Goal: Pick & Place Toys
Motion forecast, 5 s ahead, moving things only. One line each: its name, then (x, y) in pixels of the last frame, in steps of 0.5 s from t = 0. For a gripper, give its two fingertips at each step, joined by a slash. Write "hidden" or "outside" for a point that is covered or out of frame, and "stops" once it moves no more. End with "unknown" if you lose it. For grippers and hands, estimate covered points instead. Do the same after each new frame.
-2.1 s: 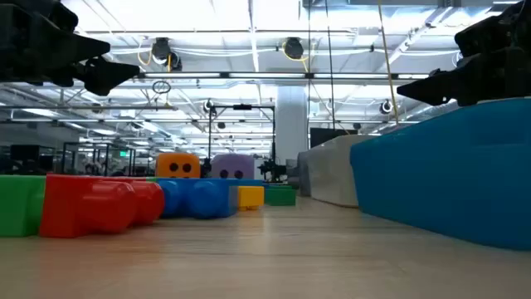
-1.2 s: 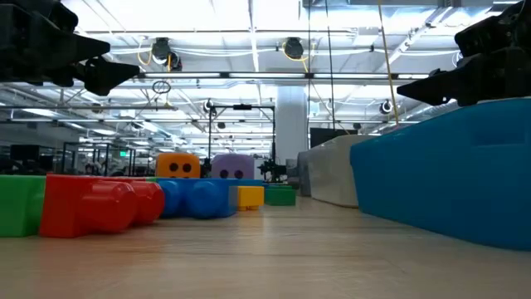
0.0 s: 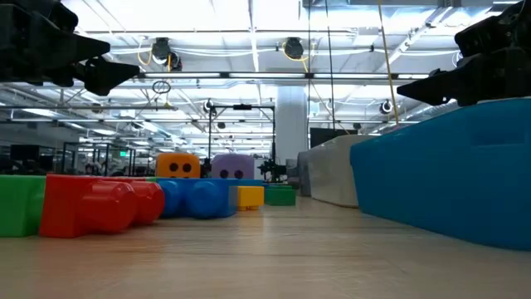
robot's left gripper: (140, 69)/(110, 47) (140, 69)/(110, 47) (140, 69)/(110, 47) (141, 54)/(116, 38) (141, 44)/(124, 10) (150, 62)/(144, 31) (166, 65)/(157, 31) (170, 99)/(174, 76) (140, 174)/(158, 163) (128, 198)/(145, 191) (112, 205)/(135, 196)

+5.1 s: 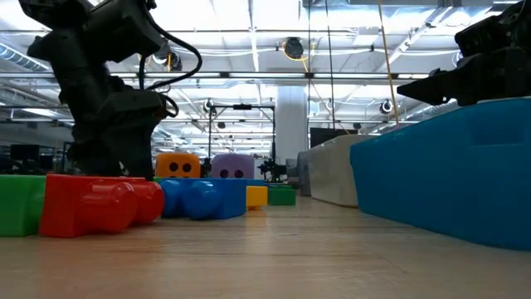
robot's left gripper: (111, 206)/(135, 196) (133, 197)/(156, 186) (138, 197)/(161, 181) (174, 179)/(187, 152) (187, 177)/(184, 168) (105, 194)/(92, 192) (92, 189)/(85, 173) (77, 189)/(86, 168) (59, 176)/(94, 177) (44, 200)/(81, 213) (66, 194)/(86, 202)

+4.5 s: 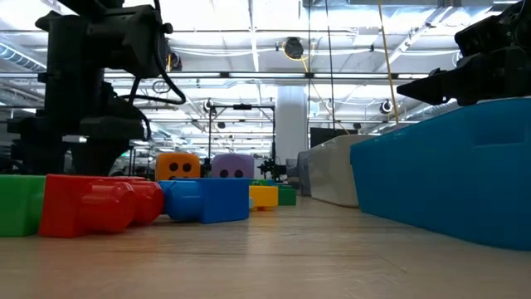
teal playing card box: hidden hidden hidden (239, 27) (270, 44) (281, 50) (279, 45) (354, 181) (373, 216) stops
blue plastic bin: (452, 173) (452, 173) (452, 173) (452, 173) (452, 173) (452, 173) (452, 173) (463, 173) stops
robot's left gripper: (44, 200)/(81, 213) (66, 194)/(86, 202) (153, 130)/(171, 109) (239, 50)/(242, 9) (275, 71)/(275, 23) (280, 78)/(279, 25) (279, 73)/(276, 16) (272, 71)/(267, 26) (271, 76)/(263, 20) (310, 106)/(276, 63) (327, 184)/(321, 167)
robot's right gripper: (417, 101)/(405, 105) (417, 101)/(405, 105) (417, 101)/(405, 105) (415, 107)/(404, 93) (439, 10)/(416, 30) (420, 21)/(404, 43) (388, 28)/(372, 47) (315, 51)/(307, 58) (323, 34)/(313, 45) outside/(333, 9) outside/(346, 5)

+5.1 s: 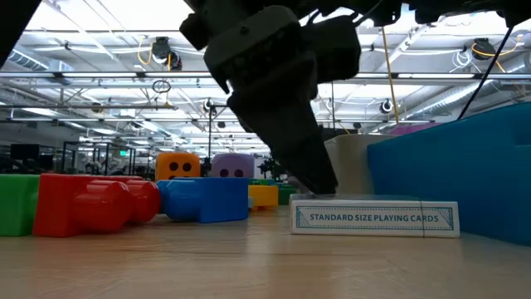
teal playing card box: (373, 216) (294, 206) (248, 189) (219, 174) (219, 174) (219, 174) (229, 174) (241, 174) (263, 122) (291, 36) (329, 14)
red toy block: (95, 205) (75, 207) (51, 208) (32, 210) stops
blue toy block: (203, 199) (183, 199) (167, 199) (156, 198) (161, 198) stops
green toy block: (21, 205) (4, 206) hidden hidden hidden hidden hidden hidden hidden hidden hidden
robot's left gripper: (331, 200)/(325, 185) (236, 231)/(210, 245) (202, 215)/(147, 226) (226, 191)/(168, 210) (237, 129)/(177, 130) (251, 126)/(180, 134) (242, 133)/(207, 135) (225, 150)/(189, 151) (251, 138)/(239, 138) (272, 15)/(271, 9) (282, 27)/(282, 22)
robot's right gripper: outside/(346, 6) outside/(350, 4) outside outside outside outside outside outside outside outside/(344, 19) (318, 17)/(310, 39)

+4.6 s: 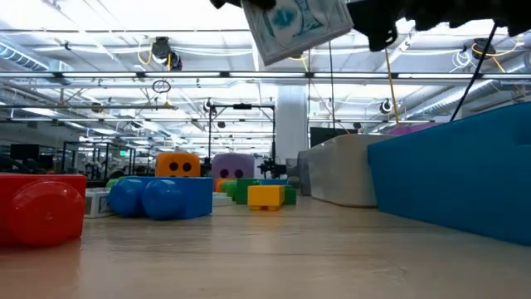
teal playing card box: (297, 18) (338, 13) (378, 7) (446, 27) (509, 73) (521, 93) hidden hidden hidden hidden hidden
robot's left gripper: (273, 14)/(273, 8) (282, 27)/(283, 22) (279, 7)/outside (256, 29)/outside (264, 43)/(267, 14) (264, 45)/(267, 17) (234, 79)/(234, 52) (72, 141)/(57, 131) (0, 190)/outside (53, 187)/outside (58, 171)/outside
robot's right gripper: outside/(336, 18) (313, 21)/(307, 39) (333, 21)/(332, 24) (415, 9)/(412, 13) (513, 56)/(507, 62) (509, 70)/(475, 94) (407, 31)/(380, 52) outside/(354, 8) outside outside outside

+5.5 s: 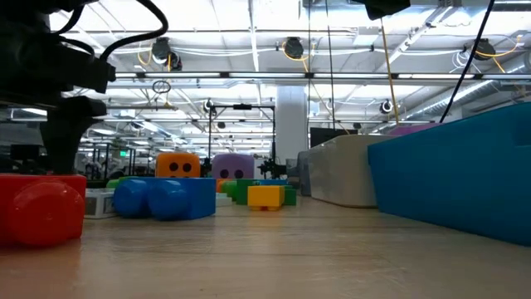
brown and white playing card box: hidden hidden hidden hidden hidden (209, 71) hidden hidden hidden (440, 12) (513, 40)
olive playing card box: (94, 203) (95, 203) (96, 203) (100, 204) (107, 204) (114, 204) stops
blue toy block: (165, 199) (166, 199) (168, 199) (174, 199) (188, 199) (202, 199) stops
robot's left gripper: (62, 184)/outside (57, 207)/outside (53, 211)/outside (99, 170)/(52, 179) (192, 57)/(175, 69) (225, 62)/(213, 86) (233, 57)/(225, 82) (235, 56)/(235, 65) (227, 53)/(197, 37) (211, 6)/outside (199, 30)/outside
robot's right gripper: outside outside outside outside (289, 7)/(288, 32) (254, 30)/(262, 67) (238, 55)/(247, 80) (244, 50)/(244, 54) outside outside (516, 26)/(508, 33)

